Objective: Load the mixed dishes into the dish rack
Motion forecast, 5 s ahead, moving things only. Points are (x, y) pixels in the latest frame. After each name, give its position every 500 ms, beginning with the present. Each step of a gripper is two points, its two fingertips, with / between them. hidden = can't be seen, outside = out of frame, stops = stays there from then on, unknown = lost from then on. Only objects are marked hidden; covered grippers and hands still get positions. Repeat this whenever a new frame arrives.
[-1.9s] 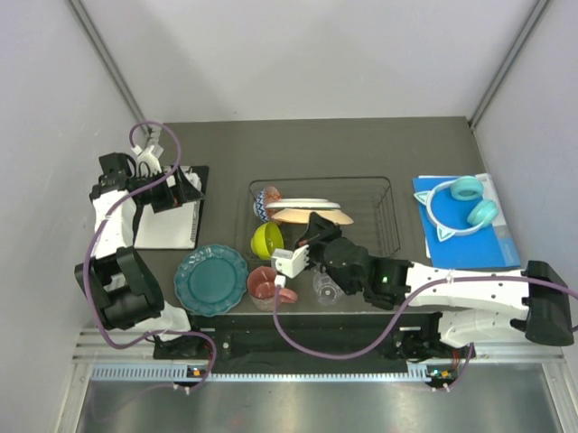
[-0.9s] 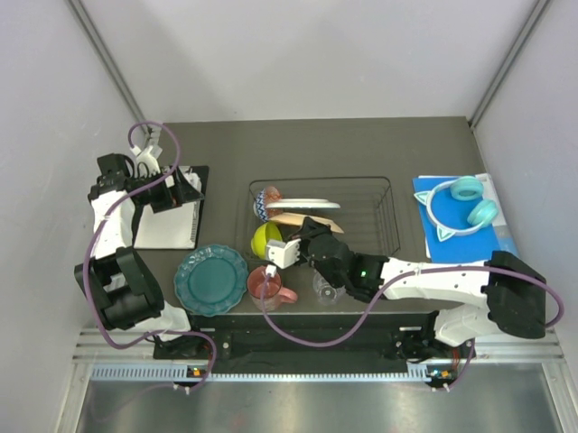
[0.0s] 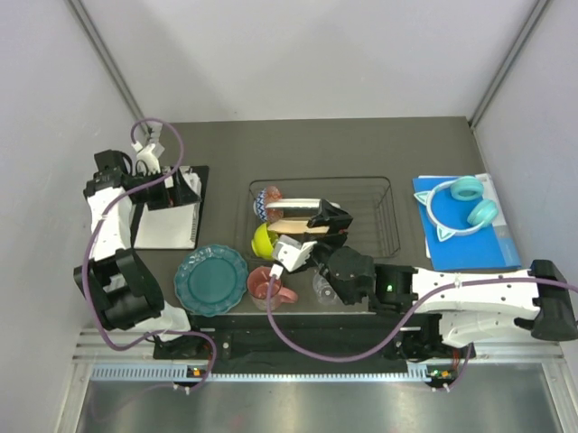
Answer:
teal scalloped plate: (211, 280) (211, 280) (211, 280) (214, 281) (220, 284) (222, 282) (206, 262) (187, 223) (222, 181) (240, 209) (252, 229)
robot's left gripper: (178, 202)/(199, 199) (166, 234)/(187, 238) (178, 265)/(192, 266) (189, 279)/(199, 277) (195, 284)/(203, 281) (199, 283)/(199, 282) (175, 246)/(176, 246) (156, 218)/(158, 219) (185, 166)/(188, 168) (223, 183)/(225, 186) (233, 211)/(234, 213)
robot's right gripper: (306, 230)/(321, 200) (249, 215)/(277, 183) (270, 214)/(301, 185) (285, 197)/(320, 174) (285, 197)/(320, 173) (288, 203)/(321, 180) (289, 204)/(320, 183) (299, 196)/(330, 177) (341, 168)/(386, 159) (353, 174)/(397, 169) (377, 173)/(422, 174)

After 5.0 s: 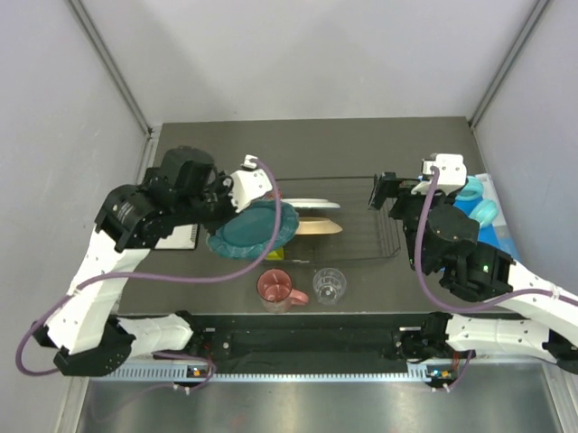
teal scalloped plate: (253, 230) (299, 231) (297, 238) (304, 239) (311, 245) (319, 245) (308, 231) (307, 235) (310, 240) (314, 246) (339, 242)
robot's left gripper: (236, 209)/(237, 212) (281, 217)/(281, 220) (285, 229)/(285, 232) (292, 233)/(293, 236) (298, 243)/(298, 245) (307, 241)/(307, 244) (293, 226)/(294, 228) (295, 234)/(296, 237) (300, 237)/(300, 240) (300, 241)/(301, 245) (300, 233)/(305, 259)
robot's right gripper: (378, 173)/(423, 174) (379, 175)/(423, 179) (379, 180)/(423, 183) (378, 183)/(421, 187) (383, 189)/(427, 193) (378, 192)/(421, 195) (376, 195)/(418, 197) (377, 196)/(419, 198) (379, 197)/(421, 199) (383, 198)/(425, 201) (382, 201)/(424, 203)

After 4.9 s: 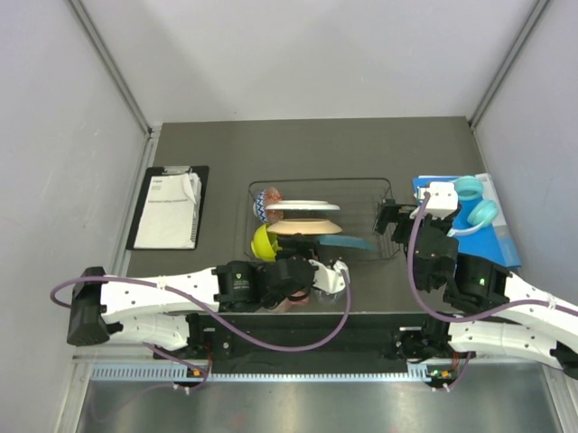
teal scalloped plate: (338, 242) (345, 241) (344, 240) (343, 240) (340, 240) (337, 240) (333, 239) (327, 238) (320, 237) (313, 236) (307, 236)
lime green bowl: (266, 243) (266, 243) (266, 243) (266, 243) (266, 242) (266, 240) (264, 238) (262, 235) stops
robot's left gripper: (300, 235)/(305, 260) (292, 219)/(300, 250) (236, 172)/(260, 203) (206, 168)/(234, 194) (204, 174)/(233, 199) (203, 172)/(233, 197) (204, 178)/(234, 202) (185, 197)/(215, 213) (204, 211)/(228, 225) (210, 206)/(234, 221) (211, 204)/(236, 218)
robot's right gripper: (382, 201)/(424, 203) (369, 212)/(410, 207) (371, 236)/(409, 230) (351, 244)/(384, 229) (347, 244)/(366, 231) (350, 237)/(353, 234) (339, 237)/(342, 233) (324, 240)/(326, 236) (318, 237)/(320, 234) (294, 233)/(296, 229) (276, 232)/(278, 229)

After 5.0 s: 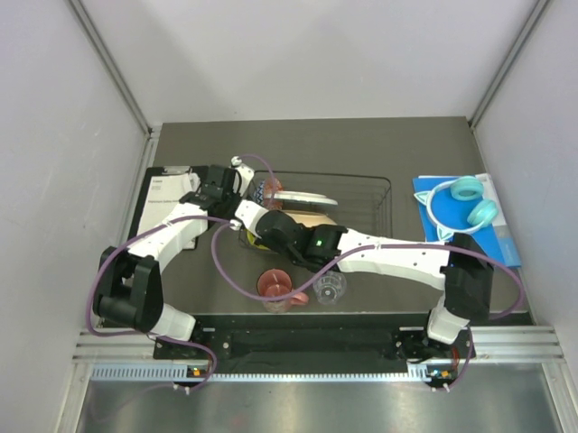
robot's left gripper: (211, 204)/(236, 218) (212, 204)/(237, 218) (212, 204)/(237, 218) (212, 204)/(237, 218) (212, 204)/(237, 218) (212, 203)/(237, 216) (213, 201)/(238, 215) (213, 200)/(238, 214) (215, 196)/(240, 211) (198, 189)/(228, 204) (191, 215)/(222, 228)
robot's right gripper: (275, 232)/(277, 228) (263, 252)/(276, 227) (279, 232)/(305, 201) (323, 259)/(348, 232) (331, 248)/(350, 230) (331, 246)/(338, 238) (330, 241)/(333, 236) (310, 232)/(312, 228) (302, 243)/(317, 218) (296, 240)/(319, 211) (279, 286)/(291, 256)

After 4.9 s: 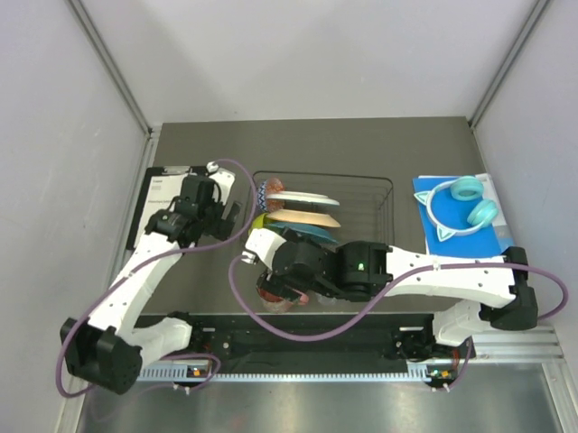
pink patterned mug: (278, 290) (278, 290) (278, 290) (278, 290) (278, 290) (278, 290) (278, 290) (278, 290) (278, 290) (280, 289) (262, 269)
robot's left gripper: (195, 215)/(225, 227) (181, 218)/(213, 234) (187, 210)/(218, 229) (191, 212)/(219, 233) (205, 220)/(228, 246) (232, 261)/(241, 285) (248, 271)/(254, 295) (259, 264)/(268, 284) (266, 267)/(274, 283) (269, 274)/(269, 274) (253, 254)/(253, 255)
robot's right gripper: (280, 282)/(293, 252) (289, 303)/(297, 278) (293, 307)/(300, 284) (280, 302)/(289, 276) (282, 291)/(291, 269) (332, 222)/(357, 205) (327, 226)/(353, 210) (343, 223)/(368, 211) (348, 223)/(372, 212) (350, 223)/(372, 213) (341, 225)/(364, 214)

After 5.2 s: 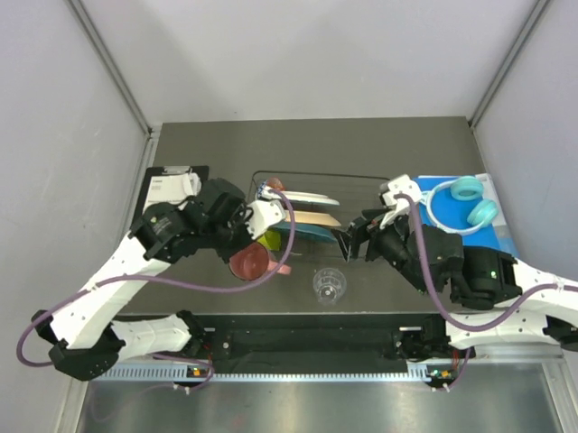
pink patterned mug: (255, 261) (245, 203) (242, 160) (246, 154) (254, 151) (258, 152) (258, 156) (257, 160) (259, 160) (267, 155) (294, 137)
robot's left gripper: (244, 244)/(244, 244) (208, 150)/(208, 151) (222, 158)/(222, 159) (223, 151)/(223, 151) (241, 149)/(241, 150) (240, 148)/(240, 148) (239, 152)/(239, 153) (239, 162)/(239, 163) (231, 153)/(251, 179) (205, 147)/(233, 172) (167, 155)/(201, 176)
robot's right gripper: (333, 225)/(363, 210) (294, 195)/(315, 183) (282, 202)/(273, 199) (283, 202)/(280, 201) (269, 171)/(258, 176) (269, 173)/(263, 178) (264, 185)/(263, 187) (265, 191)/(264, 193) (264, 191)/(262, 193) (274, 185)/(273, 186) (295, 168)/(296, 167)

